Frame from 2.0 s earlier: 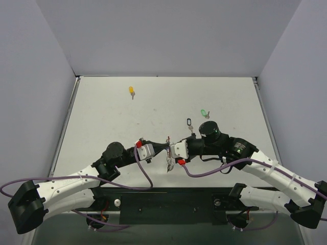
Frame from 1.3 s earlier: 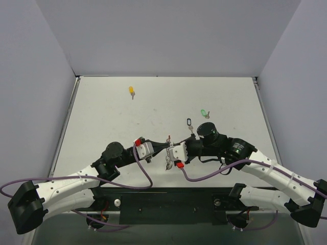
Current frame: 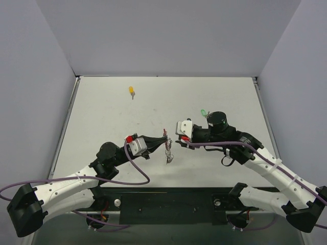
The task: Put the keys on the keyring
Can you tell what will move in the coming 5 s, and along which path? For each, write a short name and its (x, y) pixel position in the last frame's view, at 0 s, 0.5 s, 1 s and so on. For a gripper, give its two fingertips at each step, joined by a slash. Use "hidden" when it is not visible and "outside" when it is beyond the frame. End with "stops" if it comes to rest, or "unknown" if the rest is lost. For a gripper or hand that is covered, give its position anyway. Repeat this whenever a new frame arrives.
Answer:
keyring with keys and chain: (168, 146) (169, 149) (169, 151) (173, 153) (182, 158) (186, 161) (184, 162) (182, 162) (181, 160) (178, 156) (175, 152)
robot's left gripper: (167, 139)/(167, 139) (169, 142)/(169, 142) (169, 143)/(169, 143) (172, 145)/(173, 146) (172, 145)/(173, 153) (177, 147)/(178, 157) (181, 151)/(181, 157) (181, 151)/(182, 156) (182, 153)/(182, 153) (180, 151)/(180, 151) (175, 145)/(175, 145)
robot's right gripper: (176, 141)/(177, 132) (172, 143)/(172, 137) (171, 143)/(171, 141) (176, 147)/(176, 145) (187, 154)/(187, 152) (188, 155)/(187, 153) (185, 154)/(185, 152) (185, 154)/(184, 152) (184, 154)/(184, 152) (183, 152)/(182, 145) (177, 141)/(178, 134)

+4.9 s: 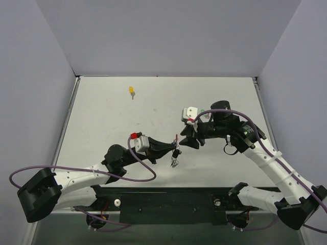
keyring with keys and chain: (176, 152) (174, 152) (173, 152) (173, 152) (173, 152) (180, 157) (187, 161) (190, 161) (186, 164) stops
robot's left gripper: (176, 146)/(176, 146) (174, 144)/(174, 144) (173, 143)/(173, 143) (173, 143)/(173, 143) (173, 143)/(173, 143) (174, 143)/(175, 147) (178, 142)/(180, 156) (183, 153)/(183, 160) (185, 152)/(185, 158) (186, 154)/(187, 156) (187, 155)/(187, 155)
robot's right gripper: (179, 143)/(180, 135) (175, 140)/(175, 134) (175, 142)/(175, 136) (175, 145)/(175, 141) (174, 144)/(174, 142) (180, 150)/(180, 148) (192, 156)/(192, 155) (192, 157)/(191, 155) (188, 156)/(188, 154) stops

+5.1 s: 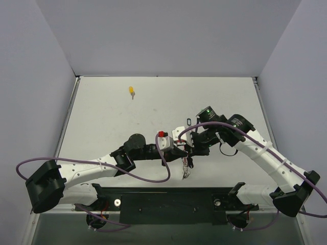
keyring with keys and chain: (186, 163) (182, 162) (178, 159) (174, 155) stops
robot's left gripper: (187, 155)/(187, 155) (183, 152)/(183, 152) (177, 149)/(177, 149) (173, 147)/(173, 147) (169, 140)/(169, 140) stops
robot's right gripper: (188, 156)/(188, 154) (187, 154)/(188, 145) (177, 141)/(181, 135) (179, 140)/(183, 138) (179, 151)/(184, 146) (176, 152)/(181, 146) (177, 147)/(179, 144) (177, 148)/(180, 143) (174, 148)/(177, 142) (174, 143)/(175, 142) (179, 146)/(179, 144)

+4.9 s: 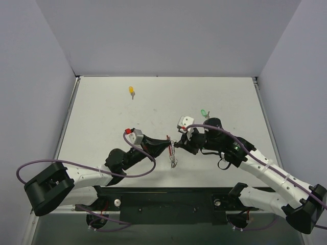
keyring with keys and chain: (172, 152) (173, 155) (175, 160) (175, 159) (174, 156) (174, 159) (174, 160) (174, 161) (176, 162) (184, 165) (198, 165)
robot's left gripper: (170, 141)/(170, 141) (172, 145)/(172, 145) (174, 148)/(174, 148) (174, 148)/(174, 148) (172, 147)/(172, 147) (174, 151)/(174, 151) (174, 151)/(174, 151) (174, 152)/(174, 152) (174, 153)/(174, 153) (170, 143)/(172, 151) (181, 154)/(183, 167)
robot's right gripper: (177, 144)/(178, 143) (180, 151)/(180, 149) (181, 154)/(181, 153) (181, 155)/(181, 153) (181, 154)/(183, 148) (174, 155)/(175, 148) (176, 158)/(176, 152) (175, 156)/(175, 153) (176, 155)/(176, 154) (189, 161)/(188, 160) (201, 161)/(200, 159)

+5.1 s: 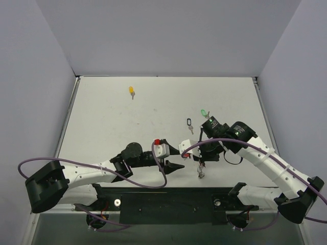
keyring with keys and chain: (201, 165) (197, 166) (196, 167) (197, 166) (196, 166) (196, 165) (189, 165) (182, 162) (181, 157) stops
robot's left gripper: (183, 153)/(185, 166) (190, 155)/(191, 162) (194, 154)/(196, 161) (195, 154)/(197, 160) (198, 156)/(198, 159) (198, 157)/(198, 158) (196, 158)/(196, 158) (183, 155)/(183, 155) (181, 151)/(181, 151) (180, 148)/(180, 148) (180, 148)/(180, 148)
robot's right gripper: (202, 161)/(201, 159) (202, 159)/(202, 157) (201, 159)/(201, 157) (199, 158)/(199, 156) (199, 158)/(199, 156) (199, 158)/(199, 157) (199, 158)/(199, 155) (192, 162)/(192, 154) (183, 150)/(184, 143) (183, 152)/(184, 146) (184, 151)/(184, 147)

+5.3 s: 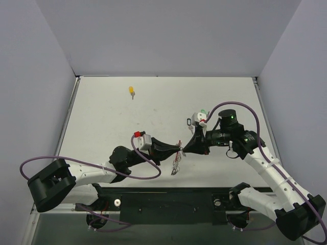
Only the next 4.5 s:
robot's left gripper: (180, 148)/(180, 148) (178, 148)/(178, 148) (177, 149)/(177, 149) (175, 148)/(175, 148) (175, 149)/(175, 149) (175, 148)/(175, 148) (174, 145)/(174, 145) (173, 143)/(173, 143) (175, 145)/(175, 145) (175, 146)/(175, 146)
robot's right gripper: (183, 150)/(183, 149) (181, 151)/(181, 149) (179, 155)/(179, 154) (178, 155)/(178, 153) (176, 154)/(176, 152) (178, 150)/(178, 147) (181, 150)/(181, 144) (181, 152)/(181, 145) (179, 150)/(179, 143) (178, 149)/(178, 144)

